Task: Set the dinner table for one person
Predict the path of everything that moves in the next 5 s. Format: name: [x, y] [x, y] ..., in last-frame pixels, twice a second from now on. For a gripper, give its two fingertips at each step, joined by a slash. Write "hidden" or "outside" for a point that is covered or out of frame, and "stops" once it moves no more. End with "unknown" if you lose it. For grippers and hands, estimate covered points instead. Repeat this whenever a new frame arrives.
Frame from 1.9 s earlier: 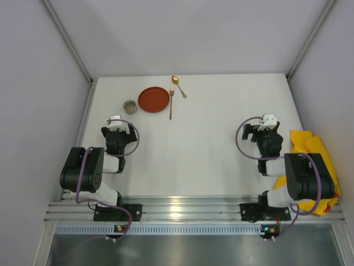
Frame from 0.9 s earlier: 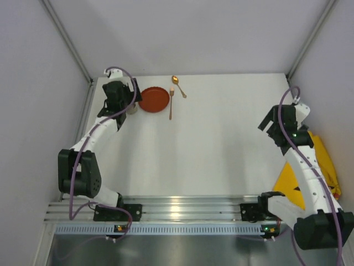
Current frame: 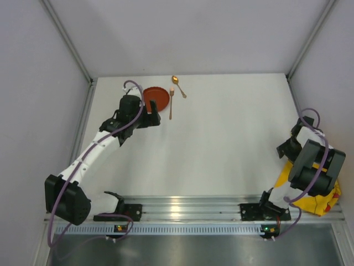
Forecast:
yellow Pikachu placemat: [309, 173] [306, 173] [292, 171] [267, 159] [256, 155] [256, 155] [246, 154] [217, 154] [204, 153] stops
robot's left gripper: [141, 120]/[160, 118] [138, 130]/[157, 127] [139, 130]/[157, 127] [140, 131]/[158, 128] [171, 136]/[188, 138] [201, 131]/[216, 136] [202, 136]/[202, 136] [161, 146]/[161, 146] [139, 141]/[156, 140] [116, 105]/[131, 98] [119, 111]/[125, 108]
robot's right gripper: [282, 158]/[293, 170] [286, 163]/[287, 163] [259, 154]/[259, 154] [199, 141]/[209, 147] [228, 127]/[245, 137] [250, 143]/[267, 155] [251, 147]/[268, 158] stops

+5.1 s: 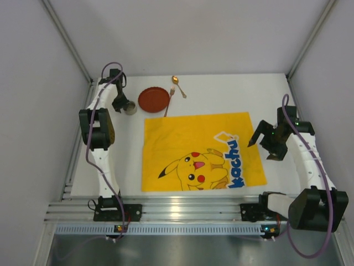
small grey cup: [130, 108] [135, 108] [165, 109] [195, 123] [202, 128] [212, 130] [234, 127] stops
robot's left gripper: [120, 112]/[125, 110] [125, 112]/[125, 112] [165, 110]/[165, 110] [189, 123]/[190, 124] [195, 129]/[196, 129] [183, 126]/[203, 128] [160, 126]/[180, 126] [151, 130]/[171, 128] [147, 127]/[166, 125] [137, 109]/[153, 102] [136, 111]/[150, 104]
robot's right gripper: [249, 146]/[266, 157] [250, 144]/[267, 155] [219, 123]/[236, 130] [203, 125]/[219, 131] [205, 131]/[207, 132] [215, 133]/[215, 134] [240, 132]/[240, 132] [241, 133]/[242, 133] [238, 132]/[249, 136] [243, 119]/[259, 127] [242, 135]/[259, 144]

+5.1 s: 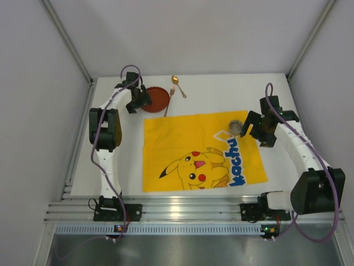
red plate: [154, 99] [158, 99] [162, 104] [191, 129] [200, 150] stops
copper fork: [169, 101] [170, 100] [170, 100] [170, 100] [170, 100] [170, 100] [170, 100] [170, 100] [167, 99] [159, 101] [163, 131]
robot's left gripper: [137, 112]/[149, 105] [144, 105]/[144, 105] [141, 100]/[141, 100] [179, 135]/[179, 135] [176, 143]/[187, 144] [167, 96]/[178, 97] [166, 101]/[174, 101] [168, 99]/[174, 100] [168, 96]/[168, 96] [156, 86]/[156, 86] [163, 122]/[163, 122]
robot's right gripper: [242, 136]/[259, 144] [243, 136]/[260, 145] [244, 136]/[261, 144] [244, 136]/[261, 144] [245, 141]/[262, 150] [247, 146]/[265, 155] [246, 150]/[263, 158] [244, 147]/[262, 155] [244, 146]/[262, 153] [244, 145]/[261, 153] [244, 142]/[261, 150]

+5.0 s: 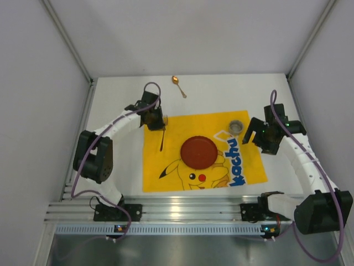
copper fork: [164, 132] [163, 154] [164, 163] stops
gold spoon: [179, 86] [179, 86] [179, 86] [179, 86] [179, 86] [179, 86] [179, 86] [180, 86] [175, 86] [167, 87] [166, 87]
robot's left gripper: [164, 128]/[164, 128] [163, 151]/[163, 151] [158, 158]/[170, 155] [158, 137]/[172, 134] [157, 120]/[170, 117] [174, 93]/[185, 89] [179, 90]/[187, 85] [183, 78]/[189, 72] [180, 84]/[184, 79] [162, 99]/[165, 96] [159, 74]/[167, 68]
robot's right gripper: [244, 143]/[261, 151] [243, 148]/[260, 155] [241, 135]/[259, 143] [192, 86]/[209, 89] [186, 91]/[201, 96] [226, 124]/[243, 129] [235, 138]/[253, 144] [237, 137]/[256, 143] [238, 136]/[258, 142] [237, 135]/[257, 141] [235, 137]/[254, 144]

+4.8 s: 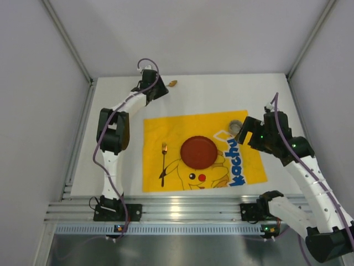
gold spoon: [166, 87] [166, 88] [166, 97] [168, 110] [169, 115] [169, 115] [169, 115] [167, 114] [183, 115] [183, 125] [181, 136]
robot's left gripper: [161, 93]/[167, 90] [165, 79]/[171, 72] [171, 83]/[175, 78] [172, 100]/[178, 96] [162, 89]/[169, 86] [168, 110]/[174, 110] [167, 116]/[171, 116] [167, 114]/[167, 114] [183, 114]/[183, 114] [184, 127]/[184, 127] [184, 136]/[184, 136]
robot's right gripper: [236, 137]/[255, 144] [234, 135]/[252, 141] [233, 133]/[251, 138] [235, 132]/[253, 138] [234, 133]/[252, 139] [234, 135]/[252, 141] [234, 135]/[252, 141] [234, 135]/[252, 141] [223, 122]/[240, 128] [207, 120]/[216, 128] [199, 120]/[205, 128]

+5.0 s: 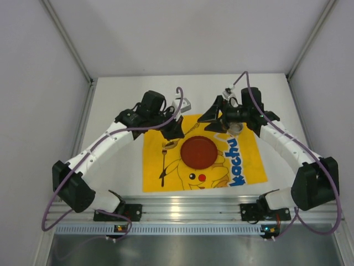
gold spoon: [181, 137] [182, 138] [184, 141] [187, 141] [195, 145] [231, 136] [242, 148] [239, 155] [233, 157] stops
robot's left gripper: [184, 136]/[184, 136] [185, 139]/[185, 139] [186, 139]/[186, 139] [190, 141]/[190, 141] [185, 123]/[193, 130] [163, 115]/[181, 121] [147, 131]/[165, 134] [142, 138]/[159, 141] [142, 140]/[159, 144] [138, 142]/[156, 144] [126, 150]/[145, 152]
robot's right gripper: [198, 121]/[204, 128] [194, 126]/[194, 127] [195, 128]/[195, 128] [200, 132]/[200, 132] [208, 142]/[208, 142] [240, 138]/[240, 138] [248, 148]/[248, 148] [243, 158]/[243, 158] [234, 161]/[235, 164] [237, 154]/[251, 168] [242, 133]/[259, 141]

